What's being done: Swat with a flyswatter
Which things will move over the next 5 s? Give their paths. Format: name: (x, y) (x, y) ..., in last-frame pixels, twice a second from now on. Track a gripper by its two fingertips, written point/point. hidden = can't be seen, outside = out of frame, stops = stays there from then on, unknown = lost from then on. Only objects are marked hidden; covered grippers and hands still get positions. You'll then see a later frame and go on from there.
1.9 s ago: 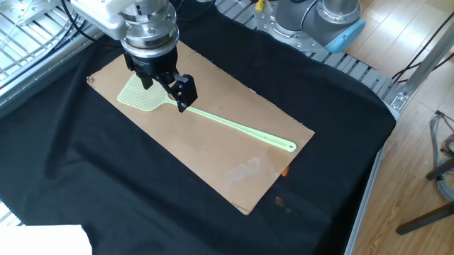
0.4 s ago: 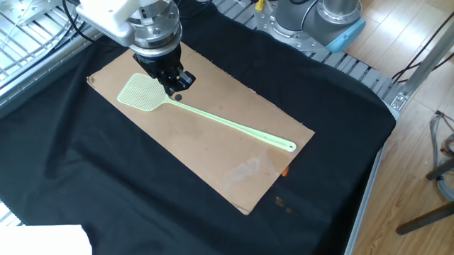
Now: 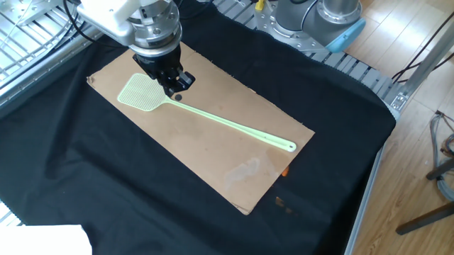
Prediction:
gripper: (171, 92)/(170, 91) (171, 92)/(170, 92) (171, 92)/(170, 91) (177, 94)/(176, 94) (179, 98)/(178, 98) (178, 101)/(177, 101) (179, 103)/(178, 102) (179, 105)/(178, 104) (179, 105)/(178, 105) (178, 101)/(177, 100) (181, 101)/(174, 97)

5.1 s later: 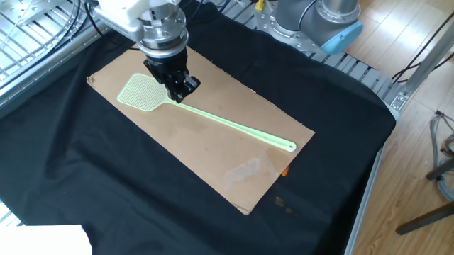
gripper: (182, 101)/(175, 97) (187, 109)/(176, 103) (197, 127)/(184, 123) (204, 130)/(185, 127) (211, 120)/(184, 125) (212, 121)/(192, 128) (212, 119)/(192, 128) (216, 114)/(197, 127) (225, 113)/(208, 126) (233, 117)/(218, 130) (245, 116)/(230, 130)

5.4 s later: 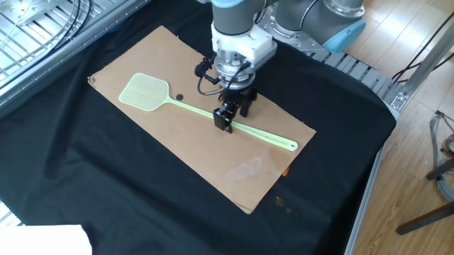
light green flyswatter: (206, 113) (211, 104) (219, 102) (219, 102) (219, 102) (219, 102) (219, 102) (220, 101) (228, 100) (234, 99) (225, 95)
gripper: (244, 119)/(233, 129) (238, 125)/(237, 126) (237, 126)/(236, 126) (236, 115)/(223, 122) (239, 109)/(223, 119) (247, 107)/(231, 117) (252, 104)/(237, 114) (255, 106)/(241, 115) (252, 112)/(248, 114) (249, 113)/(248, 113) (236, 109)/(236, 109)

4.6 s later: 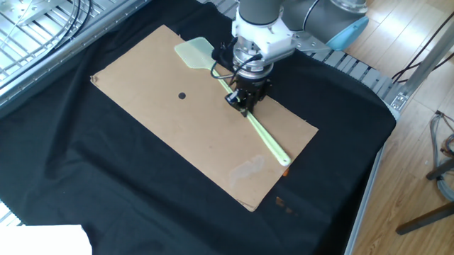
light green flyswatter: (234, 99) (223, 96) (211, 97) (207, 99) (205, 104) (201, 121) (197, 137) (196, 142) (198, 138) (191, 137) (185, 140)
gripper: (248, 113)/(248, 113) (235, 108)/(235, 109) (216, 112)/(216, 112) (205, 116)/(204, 116) (202, 120)/(202, 120) (199, 139)/(198, 139) (194, 161)/(194, 161) (194, 166)/(193, 166) (194, 169)/(194, 169) (195, 158)/(195, 158) (188, 162)/(188, 162)

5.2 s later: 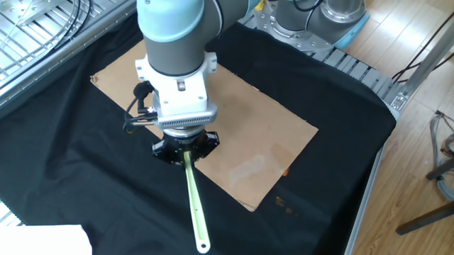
light green flyswatter: (184, 141) (187, 150) (189, 159) (190, 164) (189, 162) (187, 159) (187, 155) (188, 151) (187, 142) (182, 128) (183, 128)
gripper: (190, 166)/(190, 166) (194, 176)/(193, 176) (196, 192)/(196, 192) (195, 193)/(194, 193) (193, 192)/(193, 192) (191, 188)/(191, 188) (191, 185)/(191, 185) (190, 180)/(190, 180) (186, 167)/(186, 167) (182, 152)/(181, 152) (181, 147)/(180, 147)

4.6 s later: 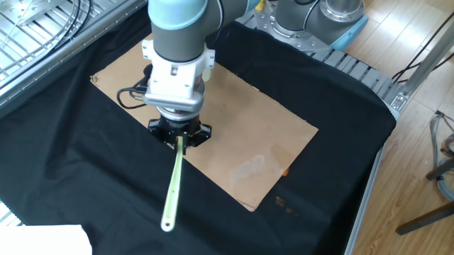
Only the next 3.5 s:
gripper: (182, 152)/(181, 152) (181, 147)/(180, 147) (179, 149)/(175, 148) (189, 153)/(162, 146) (193, 148)/(158, 142) (191, 143)/(157, 138) (182, 136)/(153, 130) (177, 129)/(159, 122)

